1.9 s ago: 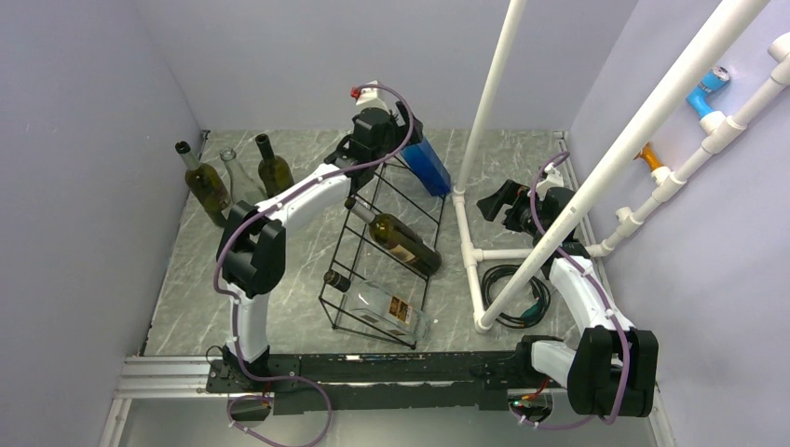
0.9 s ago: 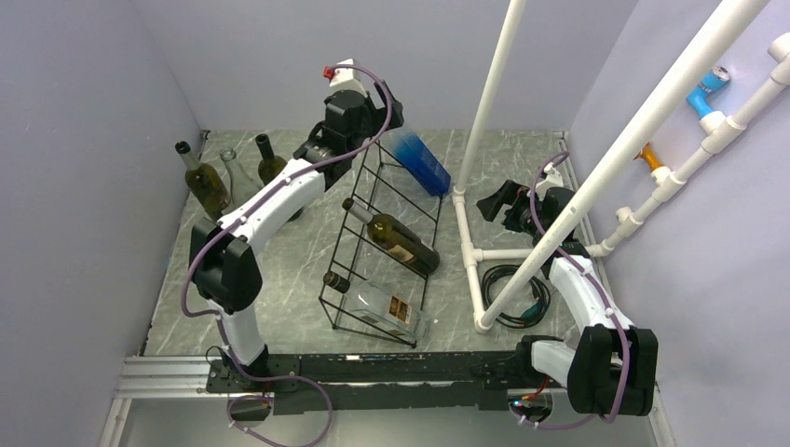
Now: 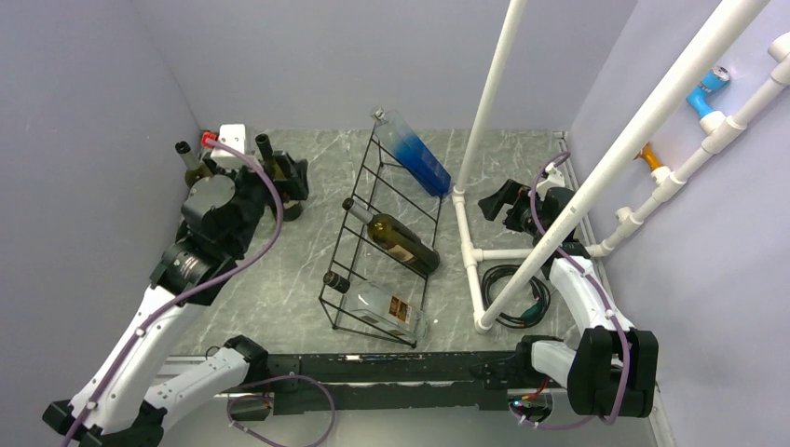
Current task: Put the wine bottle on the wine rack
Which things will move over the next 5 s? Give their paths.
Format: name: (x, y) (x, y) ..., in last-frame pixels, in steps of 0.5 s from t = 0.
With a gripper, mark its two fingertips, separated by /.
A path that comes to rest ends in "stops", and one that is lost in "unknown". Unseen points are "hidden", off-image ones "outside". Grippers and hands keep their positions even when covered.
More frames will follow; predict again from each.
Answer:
dark wine bottle with white label: (278, 180) (278, 180) (278, 180) (278, 180) (278, 180) (280, 179) (283, 179) (284, 182) (282, 187) (278, 183) (260, 175)
robot's left gripper: (262, 161)/(305, 160) (253, 174)/(297, 172) (260, 146)/(301, 144) (254, 152)/(292, 153) (257, 155)/(286, 154) (267, 155)/(284, 154) (276, 153)/(287, 153) (277, 156)/(288, 156) (273, 164)/(284, 163) (265, 159)/(277, 157) (235, 156)/(248, 153)

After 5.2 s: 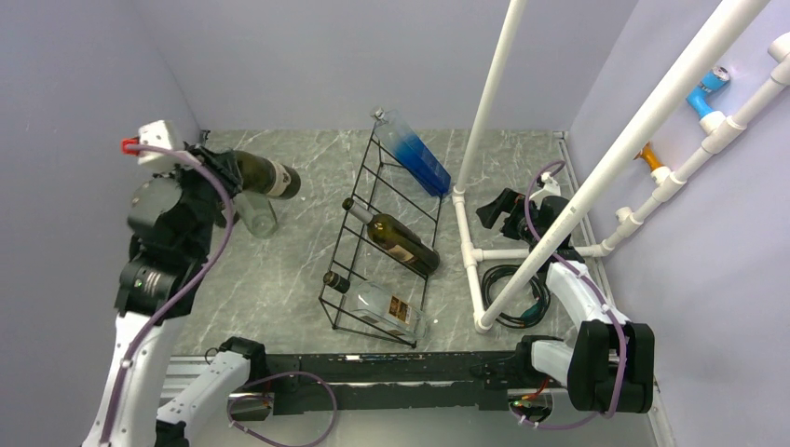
dark wine bottle with white label: (253, 172) (235, 180) (295, 183) (338, 207) (363, 241) (366, 252) (372, 258) (381, 265) stops
robot's left gripper: (219, 154)/(232, 150) (191, 164)/(203, 160) (249, 156)/(258, 155) (306, 181)/(313, 178) (335, 209)/(344, 208) (336, 222)/(346, 221) (343, 231)/(353, 228) (355, 238)/(364, 235) (359, 243)/(368, 240) (359, 244)/(370, 241) (358, 245)/(380, 238)

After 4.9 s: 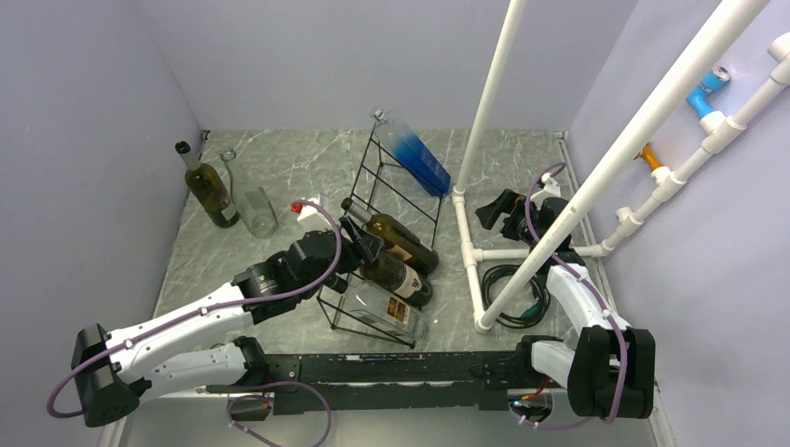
robot's left gripper: (359, 246)/(380, 239) (354, 243)/(380, 237) (338, 239)/(366, 234) (306, 220)/(342, 215) (272, 205)/(315, 204) (221, 180)/(265, 168) (210, 162)/(250, 149) (218, 166)/(248, 156) (232, 167)/(244, 163) (236, 170)/(249, 167) (235, 180)/(248, 176)

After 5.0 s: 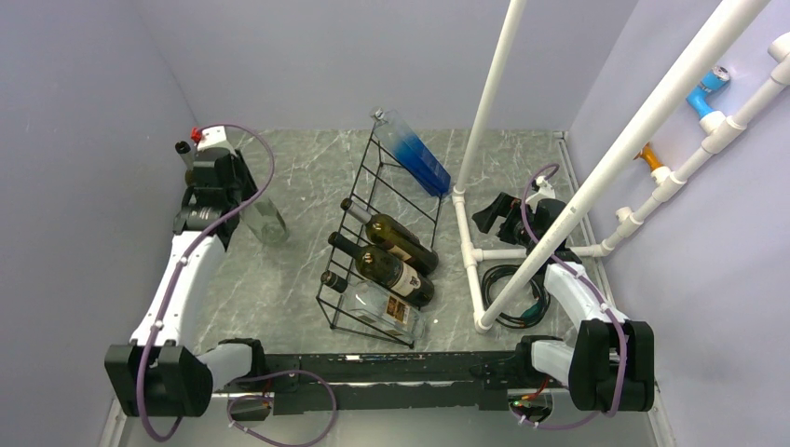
clear glass wine bottle: (255, 207) (254, 222) (253, 216) (266, 191) (284, 184) (310, 166) (347, 160) (374, 161) (392, 168) (405, 175) (409, 177)
robot's left gripper: (234, 182)/(247, 178) (226, 197)/(239, 192) (217, 196)/(229, 189) (219, 177)/(230, 170) (226, 152)/(235, 145) (260, 106)/(267, 98) (311, 96)/(320, 88) (336, 113)/(345, 106) (354, 123)/(363, 116) (367, 134)/(376, 128) (370, 142)/(379, 135)

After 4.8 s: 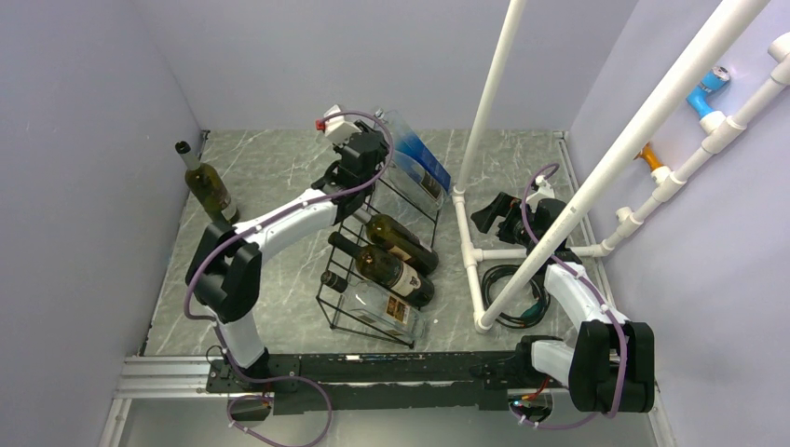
robot's left gripper: (370, 139)/(379, 132) (373, 146)/(382, 140) (376, 155)/(393, 144) (367, 150)/(395, 133) (329, 136)/(361, 123) (231, 160)/(270, 146) (187, 169)/(228, 148) (174, 167)/(210, 145) (172, 169)/(210, 152) (173, 170)/(200, 153) (183, 163)/(194, 157)

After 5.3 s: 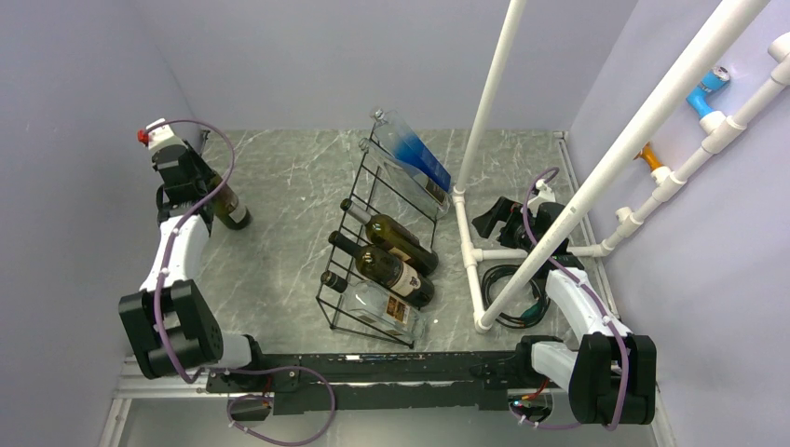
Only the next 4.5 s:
green wine bottle with brown label: (216, 190) (233, 192) (247, 180) (287, 169) (338, 167) (380, 184) (393, 190) (396, 196) (399, 203) (400, 207)
robot's left gripper: (187, 168)/(198, 162) (199, 169)/(208, 162) (208, 165)/(215, 158) (228, 139)/(234, 133) (304, 135)/(309, 132) (355, 150)/(363, 149) (377, 161)/(387, 161) (382, 171)/(392, 171) (387, 180)/(397, 180) (382, 187)/(398, 184)

